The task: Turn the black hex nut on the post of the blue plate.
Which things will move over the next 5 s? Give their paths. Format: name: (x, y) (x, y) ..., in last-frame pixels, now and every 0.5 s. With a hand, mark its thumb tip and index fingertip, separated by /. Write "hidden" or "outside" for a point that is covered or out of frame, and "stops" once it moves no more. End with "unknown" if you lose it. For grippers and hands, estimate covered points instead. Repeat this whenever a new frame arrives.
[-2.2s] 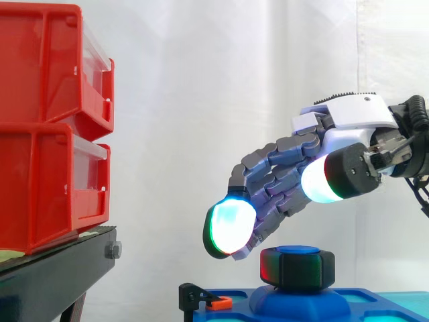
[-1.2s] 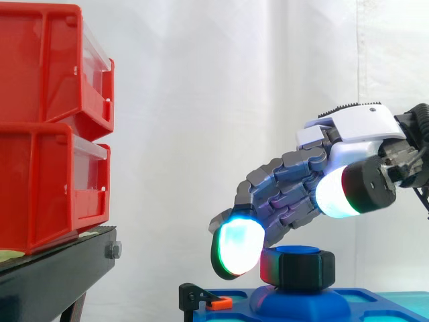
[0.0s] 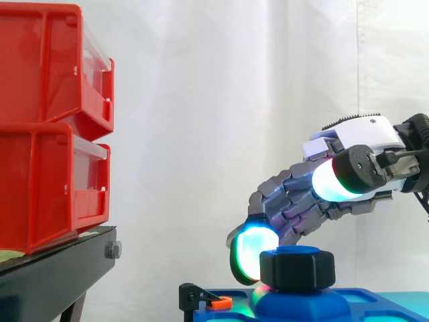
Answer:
five-fingered robot hand: (320, 186)/(257, 273) (335, 165)/(266, 256) (315, 155)/(247, 254) (295, 145)/(228, 251) (286, 147)/(221, 258) (295, 167)/(231, 279) (297, 169)/(235, 280) (297, 168)/(237, 274) (298, 167)/(239, 269) (301, 168)/(243, 266) (306, 173)/(248, 266)

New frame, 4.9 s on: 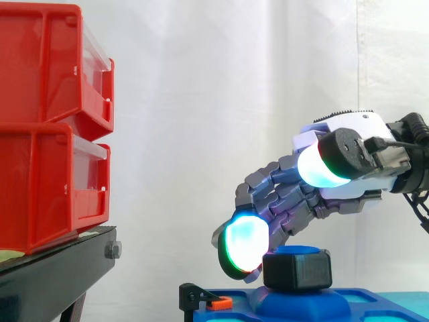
five-fingered robot hand: (305, 171)/(247, 266) (312, 179)/(255, 270) (316, 180)/(261, 270) (310, 161)/(256, 250) (301, 142)/(246, 234) (291, 142)/(233, 236) (285, 155)/(226, 251) (289, 178)/(233, 273) (295, 185)/(238, 280) (299, 185)/(242, 278) (303, 183)/(246, 274)

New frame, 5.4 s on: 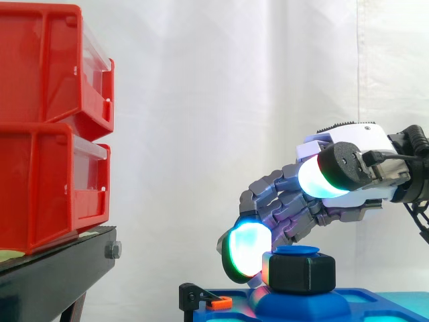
five-fingered robot hand: (306, 182)/(249, 271) (298, 166)/(239, 257) (289, 151)/(229, 244) (290, 175)/(229, 268) (293, 184)/(233, 278) (295, 187)/(236, 281) (299, 193)/(237, 283) (309, 214)/(237, 284) (320, 242)/(237, 283) (317, 238)/(236, 284) (318, 242)/(236, 286)

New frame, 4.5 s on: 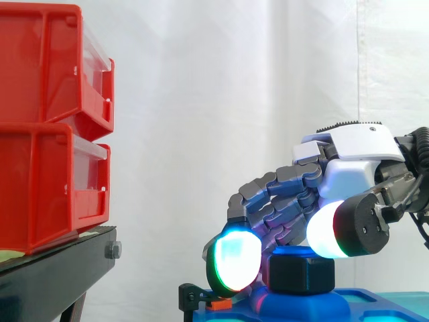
five-fingered robot hand: (317, 238)/(236, 284) (318, 242)/(236, 286) (314, 239)/(234, 284) (305, 233)/(230, 281) (301, 230)/(228, 280) (302, 228)/(228, 281) (304, 227)/(229, 284) (306, 226)/(231, 286) (308, 229)/(226, 287) (314, 232)/(223, 288) (312, 221)/(225, 284)

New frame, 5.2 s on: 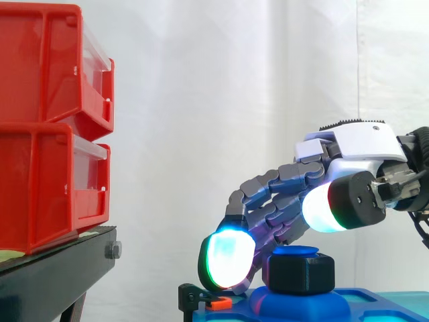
five-fingered robot hand: (311, 215)/(227, 282) (306, 206)/(234, 282) (319, 250)/(239, 284) (325, 277)/(241, 284) (326, 286)/(241, 284) (324, 289)/(241, 284) (321, 271)/(242, 283) (306, 203)/(236, 251) (306, 120)/(243, 189) (359, 45)/(295, 124) (380, 25)/(315, 110)

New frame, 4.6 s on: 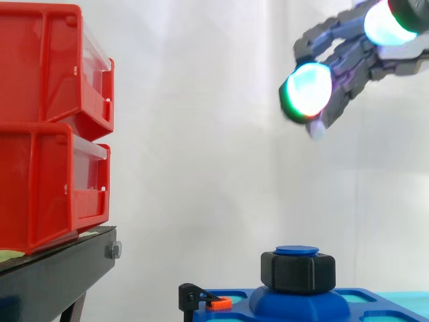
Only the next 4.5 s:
five-fingered robot hand: (372, 30)/(308, 111) (382, 24)/(317, 110) (391, 18)/(326, 109) (401, 12)/(336, 108) (401, 12)/(335, 107) (401, 12)/(335, 107) (401, 12)/(335, 107) (400, 12)/(335, 107) stops

